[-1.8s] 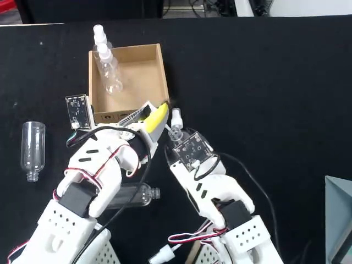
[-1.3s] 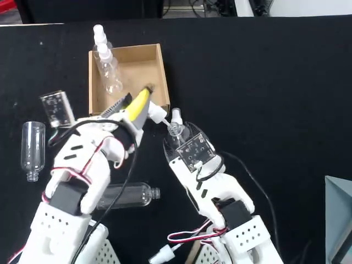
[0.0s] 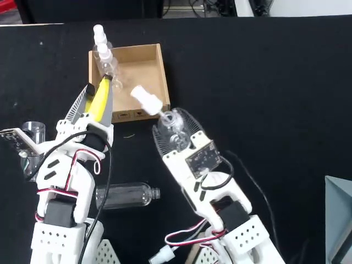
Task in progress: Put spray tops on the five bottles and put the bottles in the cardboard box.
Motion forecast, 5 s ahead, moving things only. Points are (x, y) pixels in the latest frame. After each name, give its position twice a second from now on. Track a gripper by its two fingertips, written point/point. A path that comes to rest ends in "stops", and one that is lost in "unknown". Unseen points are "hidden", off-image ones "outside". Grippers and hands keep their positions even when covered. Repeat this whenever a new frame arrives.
white spray top: (151, 103) (153, 117) (162, 122) (167, 126) (174, 131) (177, 131) (180, 130) (183, 129) (187, 127) (192, 125) (194, 124)
clear plastic bottle: (174, 130) (169, 135) (169, 136) (170, 137) (172, 138) (175, 138) (178, 137) (180, 136) (182, 135) stops
left gripper: (91, 84)/(108, 76) (116, 91)/(136, 87) (131, 97)/(151, 97) (139, 103)/(159, 106) (144, 106)/(164, 112) (133, 100)/(153, 104) (122, 95)/(142, 96) (93, 99)/(113, 96) (60, 105)/(79, 99) (41, 124)/(58, 114) (35, 130)/(51, 119)
right gripper: (153, 126)/(176, 108) (148, 129)/(171, 111) (148, 131)/(171, 113) (149, 132)/(172, 114) (151, 133)/(174, 116) (156, 131)/(180, 116) (162, 130)/(185, 116) (165, 128)/(188, 115) (167, 127)/(191, 115) (169, 125)/(192, 117) (169, 125)/(193, 118)

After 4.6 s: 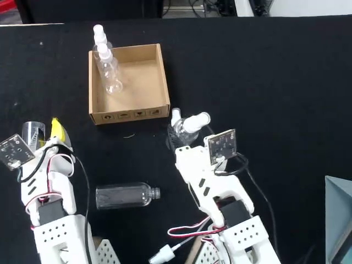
white spray top: (194, 124) (194, 124) (183, 114) (173, 103) (155, 93) (136, 74) (125, 63) (110, 64) (107, 70) (107, 77) (107, 78)
clear plastic bottle: (183, 134) (183, 134) (174, 125) (165, 117) (150, 109) (133, 93) (123, 83) (111, 83) (108, 90) (110, 96) (111, 98)
right gripper: (169, 125)/(193, 118) (169, 125)/(193, 118) (159, 118)/(183, 109) (149, 110)/(174, 100) (133, 104)/(159, 92) (117, 90)/(142, 78) (106, 80)/(132, 68) (92, 77)/(117, 66) (90, 84)/(115, 74) (93, 92)/(117, 81) (94, 95)/(118, 83)

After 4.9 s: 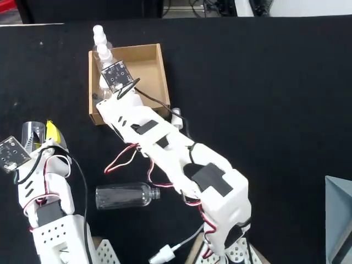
left gripper: (33, 131)/(49, 120) (33, 131)/(49, 120) (33, 131)/(49, 120) (33, 131)/(49, 120) (33, 131)/(49, 120) (32, 129)/(48, 119) (30, 127)/(46, 116) (28, 127)/(43, 115) (25, 127)/(41, 116) stops
right gripper: (93, 94)/(118, 82) (96, 97)/(120, 84) (97, 99)/(130, 80) (100, 101)/(137, 78) (101, 101)/(141, 78) (111, 112)/(147, 89) (125, 131)/(156, 109) (131, 158)/(153, 128) (132, 190)/(142, 147) (136, 207)/(140, 162) (138, 213)/(140, 174)

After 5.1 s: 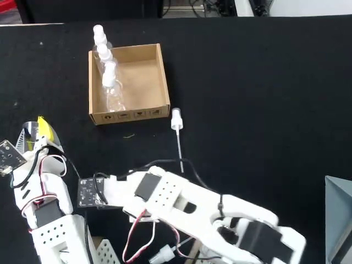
clear plastic bottle: (127, 196) (130, 196) (132, 195) (136, 195) (143, 193) (159, 183) (181, 168) (203, 153) (219, 144) (230, 139) (235, 139)
right gripper: (139, 215)/(140, 176) (140, 212)/(139, 176) (142, 209)/(138, 175) (143, 207)/(138, 176) (144, 204)/(141, 179) (156, 193)/(158, 172) (176, 177)/(185, 159) (196, 161)/(212, 146) (211, 147)/(230, 142) (222, 135)/(241, 143) (231, 129)/(242, 147)

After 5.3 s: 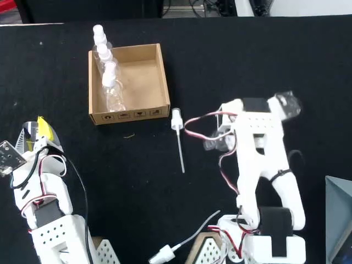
clear plastic bottle: (236, 140) (234, 147) (235, 150) stops
right gripper: (235, 128)/(238, 151) (232, 134)/(237, 160) (232, 134)/(240, 164) (234, 131)/(246, 161) (235, 126)/(256, 153) (231, 133)/(264, 145) (230, 145)/(265, 138) (237, 155)/(259, 132) (243, 160)/(254, 130) (244, 165)/(245, 133) (241, 164)/(238, 132)

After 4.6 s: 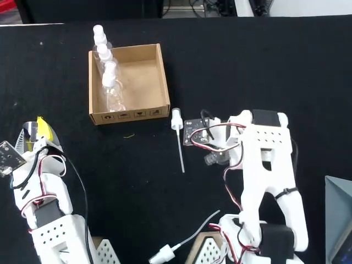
clear plastic bottle: (235, 150) (237, 150) (237, 150) (239, 150) (239, 150) (239, 150) (243, 154) (259, 161) (268, 165) stops
right gripper: (244, 167)/(243, 134) (241, 163)/(237, 132) (241, 162)/(235, 136) (241, 161)/(237, 138) (241, 161)/(237, 138) (242, 162)/(237, 138) (242, 165)/(237, 140) (232, 162)/(237, 141) (225, 159)/(236, 139) (229, 159)/(238, 138) (248, 162)/(253, 139)

